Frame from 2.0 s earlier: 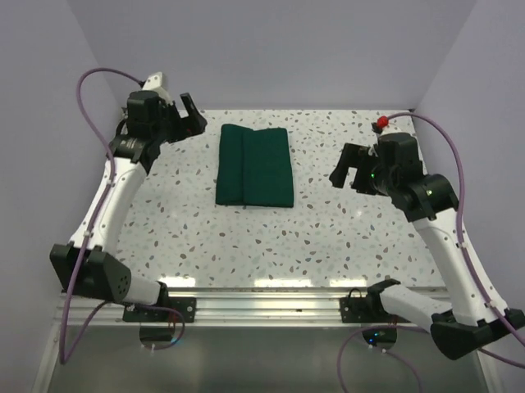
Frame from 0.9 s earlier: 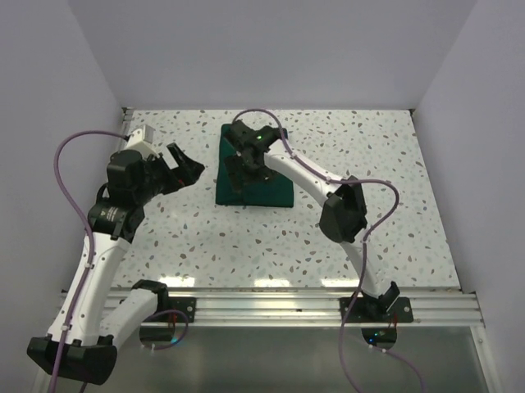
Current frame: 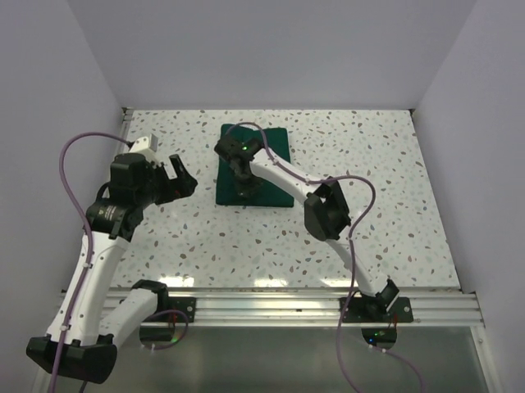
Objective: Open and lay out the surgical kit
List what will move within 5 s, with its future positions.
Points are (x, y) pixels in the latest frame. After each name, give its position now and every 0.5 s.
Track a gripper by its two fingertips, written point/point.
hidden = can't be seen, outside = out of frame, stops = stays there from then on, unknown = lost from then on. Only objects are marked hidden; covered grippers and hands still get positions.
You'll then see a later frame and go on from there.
green surgical cloth: (255, 166) (262, 165) (281, 172) (281, 172) (276, 171) (274, 172) (274, 172) (274, 172) (274, 172) (255, 171) (253, 171)
robot's left gripper: (169, 188)/(195, 181) (181, 171)/(207, 168) (239, 182)/(261, 187) (253, 185)/(259, 187) (210, 155)/(220, 155) (155, 183)/(184, 178) (186, 171)/(213, 167) (192, 173)/(212, 166) (204, 170)/(204, 170) (154, 172)/(173, 162) (144, 199)/(170, 187)
robot's right gripper: (250, 195)/(250, 195) (311, 164)/(311, 164) (346, 194)/(376, 195) (355, 180)/(386, 181) (338, 165)/(369, 167) (319, 148)/(343, 153) (321, 161)/(343, 169) (329, 162)/(353, 170) (335, 176)/(360, 184) (328, 154)/(352, 162) (322, 150)/(343, 159)

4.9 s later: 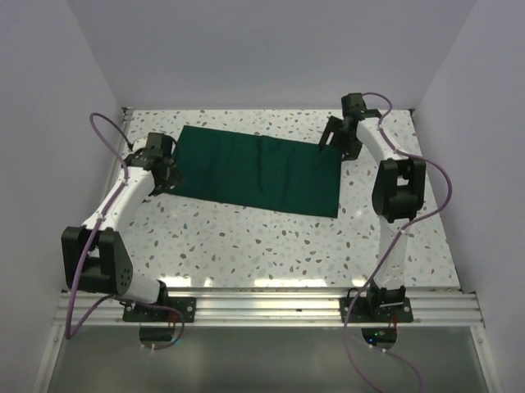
green surgical cloth: (253, 171) (253, 171) (253, 171) (253, 171) (253, 171) (253, 171) (253, 171) (244, 191) (244, 212) (244, 218) (244, 218)
robot's left gripper: (145, 199)/(171, 186) (139, 212)/(165, 197) (135, 222)/(162, 207) (133, 223)/(160, 207) (131, 224)/(158, 209) (128, 222)/(156, 206) (127, 215)/(156, 199) (132, 184)/(161, 169) (136, 181)/(164, 167) (147, 174)/(175, 166) (150, 176)/(175, 168)
robot's right gripper: (322, 151)/(343, 160) (325, 142)/(342, 151) (321, 135)/(336, 145) (328, 144)/(333, 147) (331, 148)/(331, 148) (333, 143)/(333, 143) (317, 153)/(317, 153) (321, 241)/(321, 241) (321, 254)/(351, 253) (330, 177)/(356, 185) (333, 174)/(351, 180)

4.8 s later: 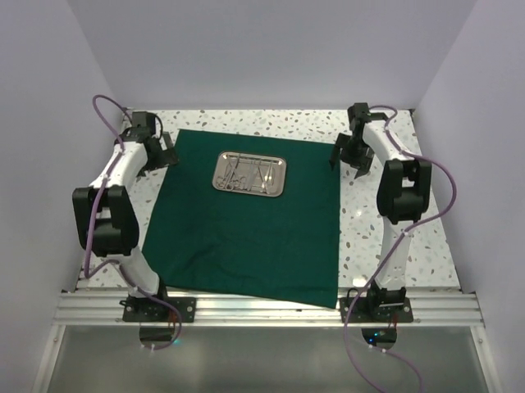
green surgical cloth: (244, 218) (244, 218) (249, 213) (252, 209) stops
steel instrument tray: (249, 174) (249, 174) (249, 170) (249, 168) (249, 168) (249, 168) (249, 168) (249, 168) (249, 168) (250, 173) (250, 191)
steel tweezers: (271, 174) (271, 174) (271, 170) (271, 167) (271, 167) (271, 167) (271, 167) (271, 167) (271, 167) (272, 172) (274, 190)
steel scissors: (230, 173) (230, 173) (229, 171) (229, 170) (229, 170) (229, 170) (229, 170) (229, 170) (229, 170) (229, 176) (228, 193)
steel tweezers: (266, 177) (266, 177) (266, 173) (267, 170) (267, 170) (267, 170) (267, 170) (267, 170) (267, 170) (268, 174) (269, 191)
steel tweezers: (262, 178) (262, 178) (263, 174) (263, 171) (263, 171) (263, 171) (263, 171) (263, 171) (263, 171) (264, 176) (265, 193)
ring-handled steel forceps: (235, 173) (235, 173) (235, 170) (235, 169) (235, 169) (235, 169) (235, 169) (235, 169) (235, 169) (235, 174) (235, 191)
robot's left gripper: (147, 174)/(172, 165) (156, 181)/(178, 174) (169, 173)/(169, 173) (157, 177)/(175, 169) (171, 155)/(185, 149) (204, 156)/(216, 153) (205, 161)/(215, 159) (210, 167)/(218, 165) (216, 172)/(216, 172) (216, 175)/(216, 175) (212, 191)/(212, 191)
robot's right gripper: (334, 170)/(355, 177) (338, 175)/(342, 176) (335, 164)/(335, 164) (332, 159)/(352, 167) (314, 134)/(331, 140) (287, 171)/(295, 172) (283, 171)/(290, 172) (282, 175)/(286, 176) (285, 176)/(285, 176) (286, 177)/(286, 177) (289, 190)/(289, 190)

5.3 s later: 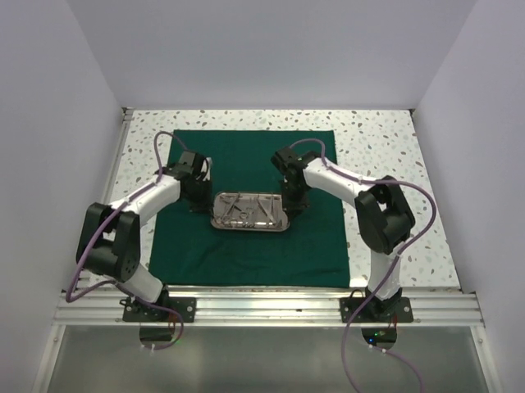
steel instrument tray: (250, 211) (251, 224) (252, 231) stops
steel tweezers: (276, 211) (278, 224) (279, 231) (279, 231) (279, 231) (282, 226) (288, 190) (300, 166) stops
steel scissors: (227, 211) (228, 224) (229, 231) stops
steel tweezers: (270, 211) (270, 223) (270, 229) stops
steel tweezers: (267, 212) (267, 224) (267, 230) stops
ring-handled steel forceps: (235, 209) (237, 219) (238, 224) stops
robot's left gripper: (212, 213)/(212, 213) (200, 228)/(214, 226) (185, 219)/(205, 218) (182, 221)/(203, 219) (182, 221)/(203, 220) (183, 221)/(203, 220) (204, 213)/(218, 213) (214, 217)/(228, 217) (228, 224)/(237, 225) (231, 225)/(238, 226) (231, 225)/(232, 225)
robot's right gripper: (291, 218)/(291, 218) (291, 239)/(317, 237) (291, 216)/(304, 215) (280, 221)/(291, 219) (277, 228)/(286, 226) (284, 226)/(284, 226) (289, 180)/(289, 180) (302, 165)/(303, 165) (297, 165)/(317, 166) (311, 169)/(333, 171) (318, 177)/(340, 179)

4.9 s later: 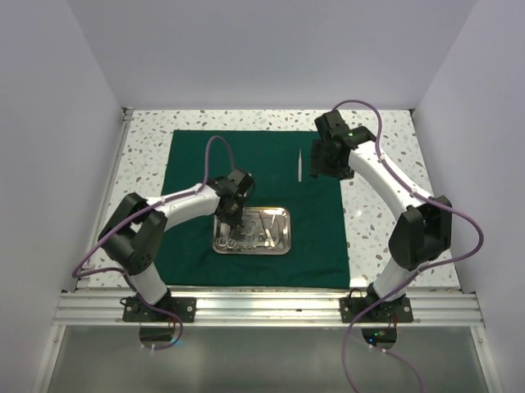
steel scissors: (229, 233) (215, 223) (250, 170) (259, 171) hidden (261, 171) (261, 171) (261, 171) (261, 171) (261, 171) hidden
steel tweezers: (270, 229) (270, 229) (270, 229) (270, 229) (270, 229) (270, 229) (270, 229) (270, 229) (270, 229) (266, 222) (259, 200)
steel tweezers: (267, 230) (267, 230) (267, 230) (267, 230) (267, 230) (267, 230) (267, 230) (267, 230) (267, 230) (265, 228) (254, 219)
robot's left gripper: (233, 224)/(235, 224) (218, 214)/(219, 214) (254, 161)/(256, 161) (260, 165)/(271, 166) (252, 190)/(261, 191) (268, 214)/(273, 215) (280, 218)/(285, 219) (276, 215)/(280, 216) (275, 212)/(279, 213) (272, 213)/(272, 213) (262, 189)/(262, 189)
robot's right gripper: (317, 176)/(340, 178) (319, 180)/(341, 181) (321, 191)/(343, 194) (334, 211)/(358, 216) (333, 217)/(356, 222) (332, 216)/(354, 220) (335, 220)/(358, 223) stops

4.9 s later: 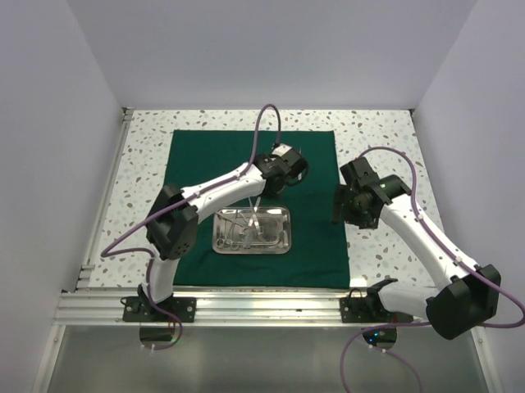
steel tweezers: (259, 200) hidden (249, 192) (219, 157) (266, 158) (294, 164) (295, 165) (295, 165) (295, 165) (295, 165) hidden
steel tweezers: (254, 216) (253, 237) (258, 232) (258, 232) (258, 232) (258, 232) (258, 232) (258, 232) (258, 232) (261, 229) (279, 206)
robot's left gripper: (262, 193)/(262, 193) (255, 196)/(255, 196) (257, 175)/(257, 175) (218, 138)/(218, 138) (271, 142)/(271, 142) (292, 150)/(301, 148) (279, 147)/(294, 146) (244, 206)/(258, 213) (256, 213)/(268, 221) (258, 224)/(267, 231) (277, 212)/(277, 212)
robot's right gripper: (336, 223)/(359, 226) (334, 225)/(357, 229) (333, 224)/(355, 228) (339, 229)/(363, 233) (345, 232)/(369, 236) (349, 234)/(374, 238) (348, 233)/(373, 237) (343, 228)/(367, 233) (343, 228)/(367, 233) (346, 233)/(370, 239) (348, 238)/(372, 244)

